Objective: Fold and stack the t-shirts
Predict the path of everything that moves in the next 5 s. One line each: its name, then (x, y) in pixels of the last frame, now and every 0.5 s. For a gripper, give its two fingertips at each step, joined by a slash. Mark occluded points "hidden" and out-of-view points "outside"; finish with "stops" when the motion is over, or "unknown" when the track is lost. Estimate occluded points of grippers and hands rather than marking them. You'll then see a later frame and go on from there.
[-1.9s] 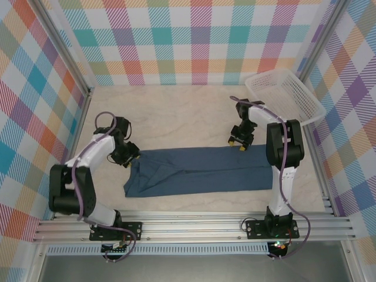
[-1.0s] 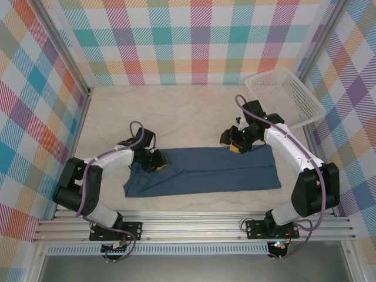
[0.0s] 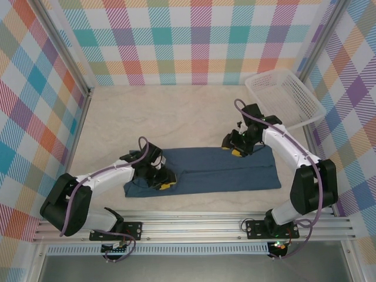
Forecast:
dark blue t-shirt: (203, 170) (203, 167) (202, 154) (202, 149) (200, 147) (200, 147) (199, 145) stops
robot's left gripper: (169, 185)/(175, 183) (158, 183)/(159, 181) (169, 123)/(171, 121) (189, 103)/(190, 101) (179, 101)/(183, 96) (188, 136)/(191, 133) (186, 129)/(192, 125) (171, 186)/(179, 185) (173, 196)/(179, 195) (176, 196)/(176, 196) (176, 196)/(176, 196)
robot's right gripper: (224, 148)/(233, 152) (244, 161)/(249, 164) (229, 177)/(234, 180) (201, 175)/(205, 180) (209, 147)/(214, 154) (207, 133)/(212, 136) (206, 128)/(213, 132) (222, 165)/(232, 168) (226, 192)/(236, 196) (221, 196)/(230, 199) (222, 198)/(224, 199)

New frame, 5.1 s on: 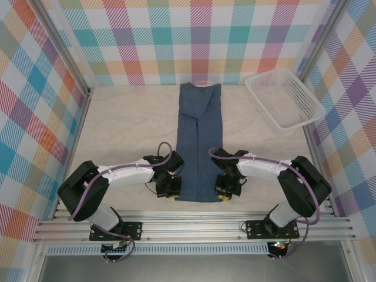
dark blue t-shirt: (199, 145) (198, 148) (197, 145) (197, 132) (197, 128) (197, 127) (198, 127) (199, 124) (196, 145) (195, 150) (193, 152)
robot's left gripper: (176, 196)/(176, 196) (176, 202)/(176, 202) (178, 176)/(178, 176) (177, 134)/(177, 134) (180, 121)/(182, 120) (164, 150)/(171, 145) (175, 162)/(179, 157) (179, 152)/(179, 152) (175, 172)/(175, 172) (175, 169)/(175, 169) (172, 141)/(172, 140)
robot's right gripper: (221, 198)/(223, 198) (220, 202)/(220, 202) (218, 179)/(218, 179) (217, 139)/(217, 139) (215, 127)/(218, 129) (220, 137)/(229, 143) (215, 160)/(221, 166) (217, 156)/(217, 156) (216, 177)/(216, 178) (218, 174)/(218, 174) (214, 136)/(214, 137)

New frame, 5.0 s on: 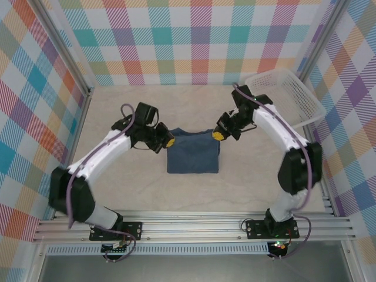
dark blue t-shirt: (193, 152) (191, 145) (191, 145) (176, 137) (167, 133) (166, 133) (153, 125) (133, 113) (120, 105) stops
robot's left gripper: (172, 141)/(172, 141) (168, 128)/(174, 121) (176, 132)/(179, 128) (169, 138)/(172, 134) (143, 123)/(149, 116) (176, 141)/(180, 131) (161, 134)/(162, 124) (127, 116)/(129, 108) (125, 112)/(128, 101) (109, 99)/(121, 79) (91, 159)/(113, 149)
robot's right gripper: (214, 137)/(215, 137) (211, 117)/(217, 124) (204, 141)/(208, 144) (200, 139)/(204, 143) (183, 126)/(189, 132) (214, 121)/(219, 128) (223, 121)/(229, 126) (224, 121)/(231, 126) (225, 123)/(232, 129) (237, 98)/(253, 110) (260, 139)/(283, 145)

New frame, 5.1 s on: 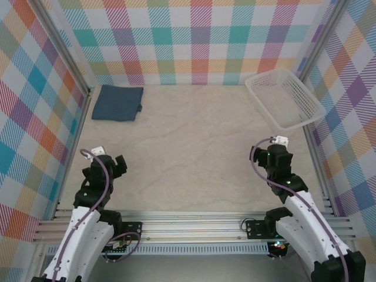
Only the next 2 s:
robot's left gripper: (95, 166)/(117, 158) (108, 160)/(129, 154) (112, 144)/(132, 140) (113, 141)/(133, 137) (114, 141)/(134, 137)
robot's right gripper: (257, 148)/(280, 152) (249, 148)/(269, 149) (254, 135)/(274, 137) (252, 136)/(271, 138) (250, 135)/(270, 137)

